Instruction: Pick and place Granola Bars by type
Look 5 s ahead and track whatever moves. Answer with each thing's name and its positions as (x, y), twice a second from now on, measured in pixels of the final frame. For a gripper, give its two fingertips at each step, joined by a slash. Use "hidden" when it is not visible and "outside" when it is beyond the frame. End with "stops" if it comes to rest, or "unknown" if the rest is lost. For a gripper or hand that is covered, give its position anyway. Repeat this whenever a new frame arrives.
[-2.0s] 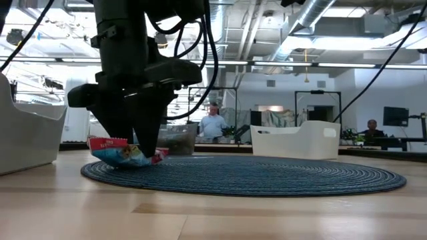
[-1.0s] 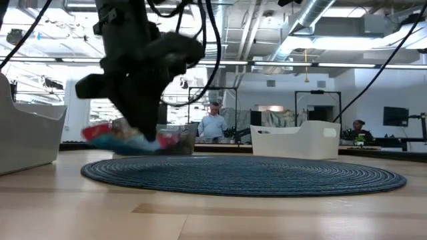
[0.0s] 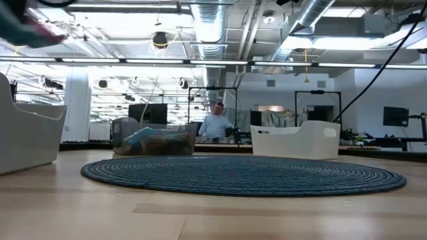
blue and red granola bar: (20, 28) (3, 44) hidden hidden hidden hidden hidden hidden hidden hidden hidden
robot's left gripper: (24, 25)/(25, 25) outside (28, 25)/(46, 13) outside outside outside outside outside outside outside outside
robot's right gripper: outside/(279, 3) outside outside outside outside outside outside outside outside outside outside

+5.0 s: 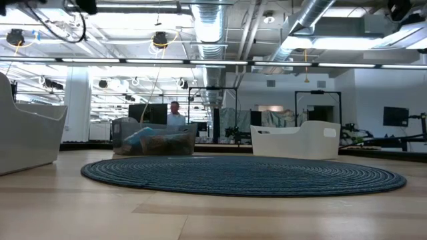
robot's left gripper: outside outside (111, 28)/(103, 15) (108, 25)/(96, 11) (109, 26)/(97, 13) (107, 25)/(94, 11) (107, 26)/(94, 12) (108, 53)/(96, 41) (103, 49)/(86, 36) (104, 51)/(88, 38) (104, 51)/(88, 38)
robot's right gripper: outside outside outside outside outside/(354, 0) outside/(348, 6) (359, 8)/(344, 20) (353, 46)/(339, 56) (349, 49)/(337, 59) stops

